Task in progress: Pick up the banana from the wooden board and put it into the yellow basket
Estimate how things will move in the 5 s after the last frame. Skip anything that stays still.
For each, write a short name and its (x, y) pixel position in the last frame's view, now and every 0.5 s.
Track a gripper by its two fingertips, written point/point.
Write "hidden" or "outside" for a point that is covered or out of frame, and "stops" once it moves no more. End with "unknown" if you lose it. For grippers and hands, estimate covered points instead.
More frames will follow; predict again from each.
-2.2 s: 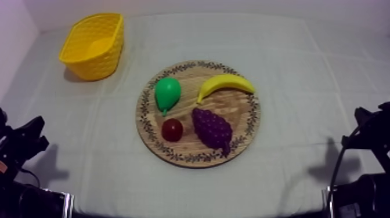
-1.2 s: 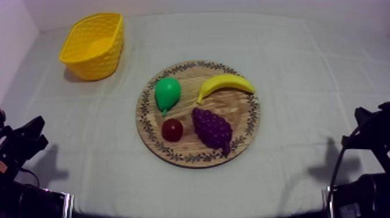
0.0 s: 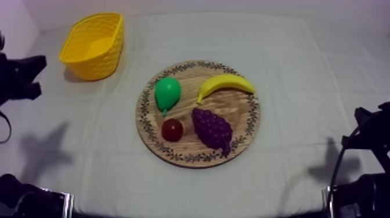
yellow banana: (225, 84) (225, 84) (225, 84) (225, 84) (225, 84) (225, 84) (225, 84) (225, 84) (225, 84) (215, 59) (205, 34)
robot's left gripper: (46, 63)/(46, 63) (91, 18)/(91, 18) (152, 15)/(152, 15) (191, 57)/(191, 57) (184, 60)/(208, 81) (185, 60)/(211, 82) (197, 58)/(216, 81) (204, 64)/(218, 87) (208, 75)/(219, 96) (215, 86)/(221, 98) (199, 44)/(208, 56)

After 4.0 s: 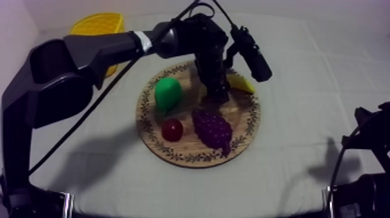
yellow banana: (225, 84) (215, 59) (205, 34) (139, 4) (93, 21) (95, 38) (99, 49) stops
robot's left gripper: (208, 75)/(219, 96) (215, 86)/(221, 98) (199, 44)/(208, 56) (123, 2)/(135, 10) (83, 30)/(94, 34) (89, 40)/(100, 43) (87, 39)/(102, 44) (87, 41)/(88, 42) (62, 63)/(62, 63) (51, 121)/(51, 121) (41, 119)/(42, 119)

